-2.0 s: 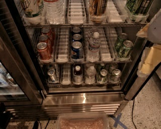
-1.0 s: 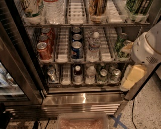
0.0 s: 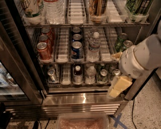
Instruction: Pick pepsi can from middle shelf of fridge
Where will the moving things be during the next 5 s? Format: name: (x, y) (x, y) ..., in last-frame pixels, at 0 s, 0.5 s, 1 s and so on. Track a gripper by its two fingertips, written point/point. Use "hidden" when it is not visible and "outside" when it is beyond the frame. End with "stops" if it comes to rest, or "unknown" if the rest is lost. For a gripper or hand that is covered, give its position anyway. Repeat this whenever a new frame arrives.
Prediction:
robot gripper: (109, 97)/(111, 56) (94, 100)/(100, 60) (87, 99)/(94, 61) (81, 99)/(91, 62) (74, 95)/(89, 61) (67, 90)/(89, 58) (62, 83)/(89, 56) (64, 81)/(91, 55) (66, 77)/(90, 54) (67, 73)/(89, 54) (69, 68)/(87, 53)

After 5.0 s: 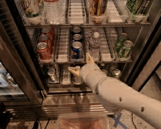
robot gripper: (69, 68)/(87, 53) (67, 66)/(86, 53) (67, 62)/(87, 51) (71, 59)/(85, 50) (72, 56)/(85, 50) (70, 56)/(84, 49) (68, 56)/(83, 48) (67, 54)/(82, 47) (68, 53)/(83, 46) stops

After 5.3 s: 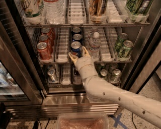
blue Pepsi can: (77, 51) (76, 49) (75, 44) (75, 47) (77, 50) (84, 52) (88, 48) (90, 48) (92, 49) (88, 55) (85, 62)
blue Pepsi can: (77, 43) (77, 43) (77, 43) (77, 44) (77, 47) (77, 50) stops
blue Pepsi can: (76, 36) (76, 36) (76, 36) (76, 36) (76, 39) (76, 42) stops
robot gripper: (69, 53)/(83, 47) (68, 51)/(82, 44) (68, 47)/(82, 41) (67, 51)/(82, 43) (69, 55)/(84, 46) (75, 57)/(91, 47) (80, 52)/(95, 40) (82, 52)/(97, 40) (85, 53)/(99, 40) (80, 60)/(93, 46) (77, 68)/(90, 52)

